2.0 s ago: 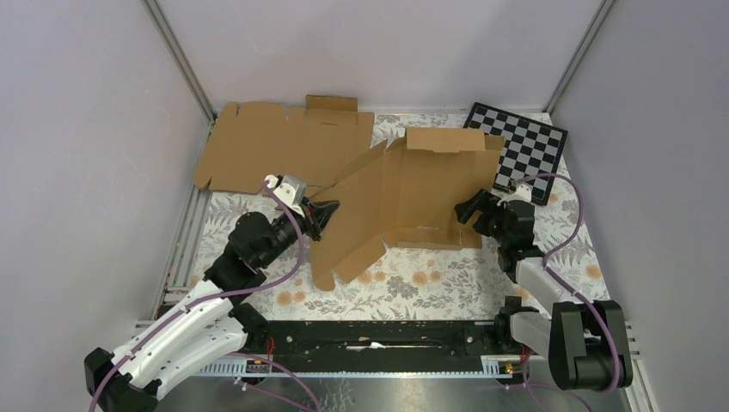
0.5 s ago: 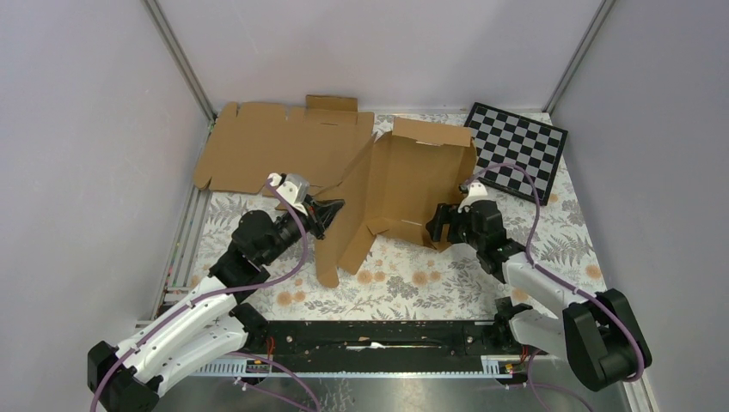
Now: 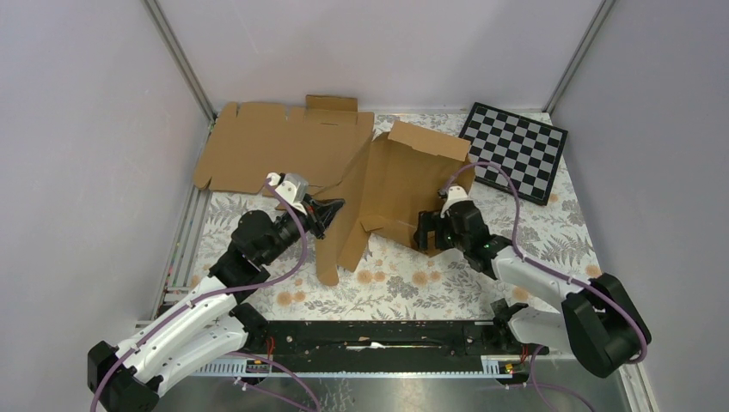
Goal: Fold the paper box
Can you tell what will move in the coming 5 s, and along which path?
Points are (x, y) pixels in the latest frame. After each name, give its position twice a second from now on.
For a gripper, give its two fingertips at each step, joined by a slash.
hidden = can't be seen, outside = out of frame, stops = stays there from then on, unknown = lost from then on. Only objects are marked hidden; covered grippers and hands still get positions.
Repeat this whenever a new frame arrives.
brown cardboard box: (392, 197) (383, 196) (382, 196) (375, 197) (377, 198) (386, 199) (395, 198) (402, 195) (408, 193) (413, 192) (405, 190)
robot's left gripper: (344, 199)/(344, 199) (344, 200)/(344, 200) (344, 201)/(344, 202) (344, 204)/(345, 204) (343, 205)/(344, 205) (344, 206)/(345, 206) (348, 209)/(349, 209) (349, 210)/(350, 211) (355, 212)/(355, 212) (361, 215)/(362, 215) (356, 206)/(356, 206)
robot's right gripper: (414, 236)/(442, 230) (402, 252)/(429, 241) (397, 246)/(426, 237) (388, 256)/(418, 246) (387, 252)/(416, 244) (396, 240)/(411, 242) (403, 237)/(418, 241) (408, 230)/(421, 235) (409, 225)/(421, 232) (415, 223)/(426, 232) (406, 225)/(418, 231)

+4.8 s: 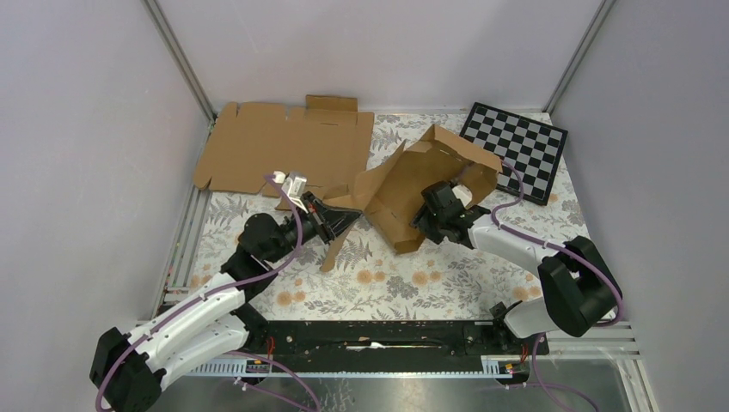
brown cardboard box: (415, 191) (395, 196) (389, 202) (389, 204) (390, 205) (390, 206) (388, 208) (383, 212) (372, 226) (366, 234) (365, 213)
robot's left gripper: (362, 211)/(362, 211) (346, 207)/(347, 208) (339, 211)/(339, 211) (331, 211)/(331, 211) (333, 213)/(334, 213) (334, 215)/(334, 215) (335, 209)/(335, 209) (337, 208)/(337, 209) (350, 186)/(350, 186) (358, 185)/(358, 185) (322, 162)/(322, 162)
robot's right gripper: (411, 222)/(423, 231) (412, 236)/(428, 240) (409, 241)/(435, 243) (414, 245)/(437, 245) (418, 229)/(447, 226) (434, 209)/(462, 211) (443, 201)/(467, 201) (449, 189)/(460, 189) (427, 234)/(440, 234) (422, 252)/(448, 252) (433, 233)/(461, 240)

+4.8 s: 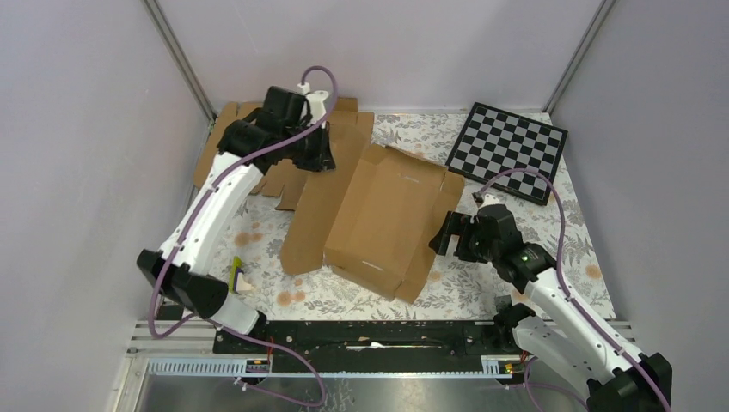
brown cardboard box: (366, 217) (363, 205) (361, 193) (358, 194) (358, 195) (355, 190) (364, 185) (369, 187) (376, 192) stops
robot's left gripper: (334, 166)/(335, 166) (315, 169)/(316, 169) (311, 176)/(312, 176) (308, 182)/(308, 182) (303, 190)/(303, 191) (307, 194)/(308, 194) (320, 202)/(320, 202) (328, 208)/(328, 208) (343, 216)/(343, 217) stops
robot's right gripper: (430, 243)/(458, 248) (426, 238)/(449, 250) (420, 254)/(440, 265) (418, 240)/(438, 250) (420, 242)/(430, 247) (419, 235)/(419, 235) (426, 221)/(426, 221) (427, 227)/(427, 227) (420, 230)/(423, 232) (422, 230)/(433, 232) (419, 229)/(444, 231)

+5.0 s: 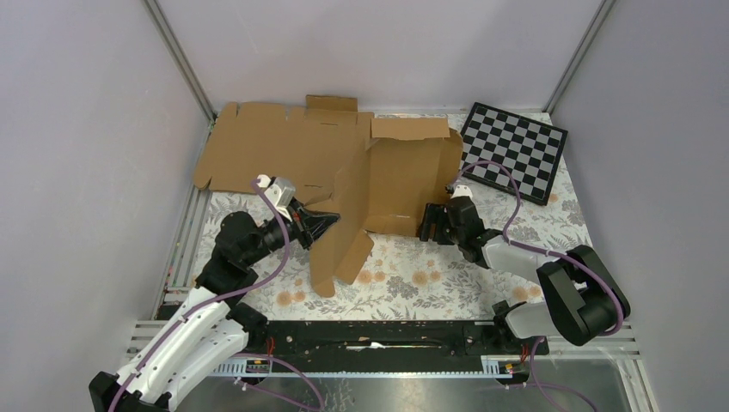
brown cardboard box: (382, 193) (378, 192) (371, 187) (369, 182) (376, 188) (395, 204) (400, 211) (395, 211) (388, 211) (386, 211) (375, 206)
robot's left gripper: (340, 214)/(340, 215) (339, 214)/(339, 214) (338, 213)/(339, 213) (341, 212)/(341, 213) (343, 215)/(343, 215) (344, 222)/(344, 222) (340, 217)/(340, 217) (329, 213)/(330, 213) (318, 217)/(318, 217) (314, 217)/(314, 217) (305, 217)/(306, 217)
robot's right gripper: (419, 229)/(443, 231) (419, 230)/(435, 231) (411, 228)/(414, 229) (408, 221)/(408, 221) (406, 219)/(406, 219) (401, 204)/(401, 204) (433, 180)/(453, 188) (455, 214)/(479, 226) (458, 232)/(480, 250) (449, 241)/(470, 259) (448, 248)/(468, 265)

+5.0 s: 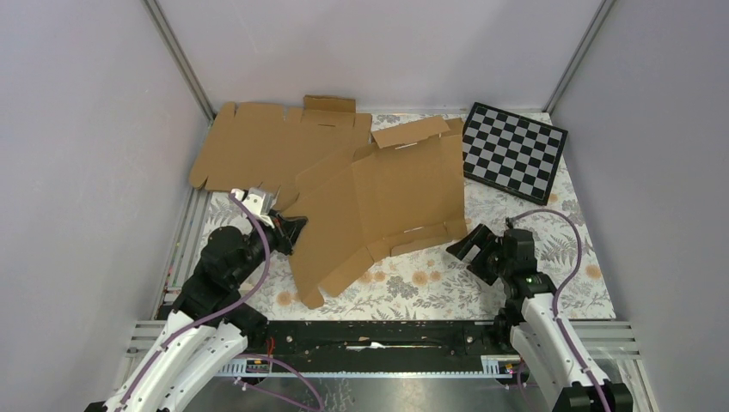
brown cardboard box: (375, 206) (377, 205) (377, 204) (377, 204) (378, 206) (379, 207) (375, 199) (375, 185) (385, 183) (387, 192) (384, 203)
robot's left gripper: (305, 217)/(306, 217) (304, 214)/(305, 214) (302, 213)/(303, 213) (303, 214)/(303, 214) (303, 215)/(303, 215) (305, 215)/(305, 216) (306, 215)/(306, 215) (319, 200)/(320, 200) (338, 195)/(339, 196) (345, 200)/(346, 200) (348, 208)/(349, 208)
robot's right gripper: (448, 249)/(468, 265) (447, 251)/(466, 268) (455, 230)/(479, 244) (461, 216)/(482, 234) (465, 211)/(485, 229) (459, 218)/(467, 225) (460, 219)/(460, 219) (446, 222)/(446, 222) (442, 221)/(442, 221) (443, 229)/(443, 229) (438, 235)/(438, 235)

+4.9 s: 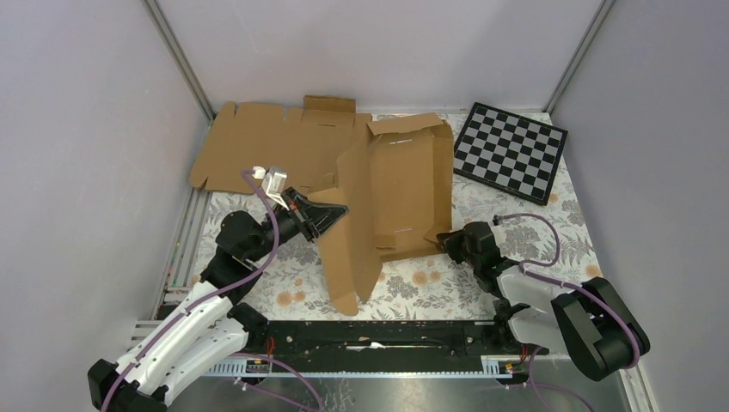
brown cardboard box: (384, 204) (385, 199) (386, 196) (389, 199) (390, 200) (390, 200) (385, 199) (394, 188) (392, 196) (387, 197) (382, 196)
robot's right gripper: (439, 235)/(439, 235) (431, 234)/(431, 235) (426, 233)/(429, 237) (428, 230)/(441, 241) (432, 229)/(455, 244) (440, 218)/(465, 228) (439, 221)/(444, 222) (441, 216)/(442, 217) (438, 228)/(439, 229) (426, 231)/(430, 231) (416, 227)/(417, 227)

